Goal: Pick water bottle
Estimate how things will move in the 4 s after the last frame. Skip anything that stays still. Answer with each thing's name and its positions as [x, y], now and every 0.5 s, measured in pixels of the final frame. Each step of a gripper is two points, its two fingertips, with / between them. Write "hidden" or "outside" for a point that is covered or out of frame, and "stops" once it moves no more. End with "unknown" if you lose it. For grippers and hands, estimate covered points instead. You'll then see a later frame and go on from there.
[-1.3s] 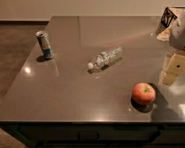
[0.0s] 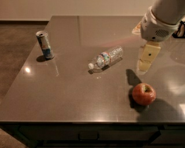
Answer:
clear plastic water bottle: [106, 58] [106, 58] [106, 58] [106, 58] [106, 58] [106, 58] [106, 56] [105, 51] [103, 44]
robot gripper: [133, 32]/[141, 72] [122, 34]/[133, 68] [114, 36]/[129, 67] [109, 39]/[126, 67] [103, 41]/[123, 67] [104, 48]/[116, 64] [105, 49]/[113, 60] [106, 45]/[112, 55] [104, 37]/[111, 48]

